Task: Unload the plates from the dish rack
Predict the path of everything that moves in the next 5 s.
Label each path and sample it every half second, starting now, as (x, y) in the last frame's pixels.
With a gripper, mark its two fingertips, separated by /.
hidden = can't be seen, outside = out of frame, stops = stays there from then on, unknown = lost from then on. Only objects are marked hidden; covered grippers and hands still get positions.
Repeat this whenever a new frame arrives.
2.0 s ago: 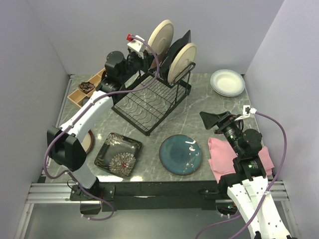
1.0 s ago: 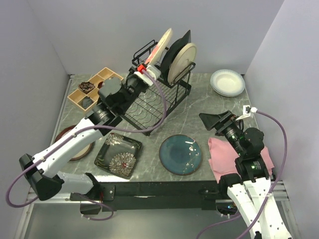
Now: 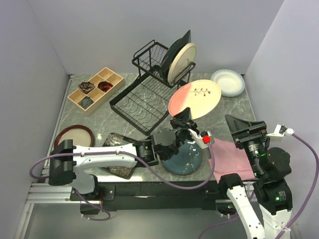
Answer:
pink and cream plate: (195, 100) (196, 106) (196, 110) (189, 114) (189, 115) (205, 111) (224, 117) (235, 117) (240, 116) (240, 119) (240, 119)
robot's left gripper: (190, 109)/(190, 110) (191, 115)/(192, 117) (194, 119)/(194, 121) (189, 120)/(190, 124) (189, 117)/(196, 131) (186, 126)/(197, 143) (163, 126)/(178, 138) (156, 128)/(171, 139) stops
robot's right gripper: (227, 114)/(230, 124) (216, 109)/(220, 119) (209, 115)/(210, 117) (202, 117)/(203, 119) (203, 118)/(203, 120) (214, 115)/(215, 117) (232, 119)/(232, 122) (245, 122)/(245, 125) (247, 123)/(247, 126) (249, 124)/(248, 134) (250, 127)/(249, 139)

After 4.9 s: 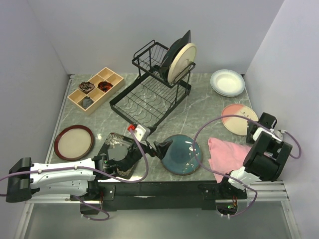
robot's left gripper: (157, 128)/(172, 140) (153, 126)/(168, 137) (158, 118)/(173, 129) (141, 60)/(152, 63) (153, 51)/(158, 53) (161, 58)/(166, 62) (165, 62)/(169, 65) (169, 66)/(170, 66) (169, 66)/(170, 66) (168, 64)/(169, 65) (168, 62)/(169, 62)
robot's right gripper: (250, 126)/(249, 138) (240, 109)/(244, 122) (204, 105)/(215, 110) (204, 112)/(214, 114) stops

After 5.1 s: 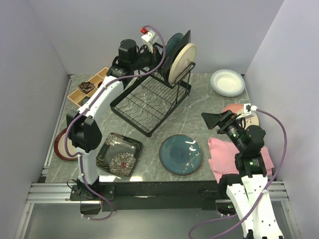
teal round plate: (171, 54) (169, 53) (166, 50) (158, 53) (152, 60) (147, 69) (141, 88) (143, 119) (165, 139) (176, 153) (180, 156)
robot's left gripper: (169, 61)/(169, 61) (167, 59)/(168, 59) (164, 54)/(165, 55) (158, 48)/(158, 49) (154, 49)/(155, 50) (140, 49)/(141, 49) (144, 91)/(146, 92) (154, 122)/(155, 123) (176, 145)/(177, 146) (187, 162)/(187, 163) (190, 166)/(190, 168)
robot's right gripper: (203, 113)/(213, 116) (203, 113)/(213, 116) (203, 113)/(213, 116) (203, 113)/(213, 116) (203, 113)/(213, 116) (203, 113)/(213, 116) (202, 113)/(211, 116) (207, 112)/(217, 116) (211, 111)/(222, 116) (218, 110)/(229, 119) (221, 110)/(232, 119)

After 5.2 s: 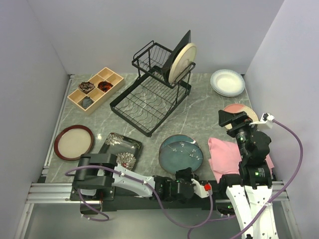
robot's left gripper: (191, 169)/(191, 170) (192, 170)/(193, 174) (192, 172)/(193, 180) (190, 169)/(191, 178) (187, 164)/(189, 175) (187, 161)/(190, 177) (186, 143)/(196, 162) (145, 87)/(161, 95) (160, 62)/(167, 66) (168, 58)/(171, 60) (172, 58)/(174, 60)
robot's right gripper: (221, 110)/(232, 119) (220, 110)/(231, 119) (220, 110)/(231, 118) (220, 110)/(231, 118) (219, 111)/(230, 118) (218, 111)/(230, 119) (216, 112)/(226, 118) (210, 112)/(221, 117) (208, 113)/(218, 117) stops

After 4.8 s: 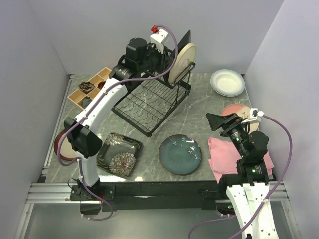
robot's left gripper: (171, 59)/(173, 60) (172, 58)/(174, 60) (172, 59)/(173, 60) (173, 58)/(174, 59) (173, 57)/(175, 59) (173, 57)/(173, 57) (172, 57)/(172, 57) (173, 56)/(173, 56) (173, 55)/(173, 55) (170, 57)/(172, 58) (168, 51)/(173, 54)

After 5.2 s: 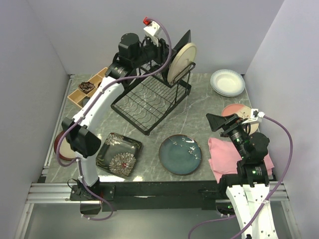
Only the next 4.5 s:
robot's left gripper: (171, 48)/(176, 52) (175, 51)/(178, 54) (172, 48)/(176, 51) (171, 50)/(176, 53) (175, 53)/(177, 54) (175, 53)/(176, 54) (175, 52)/(176, 53) (175, 51)/(176, 51) (175, 51)/(176, 52) (175, 48)/(176, 49)

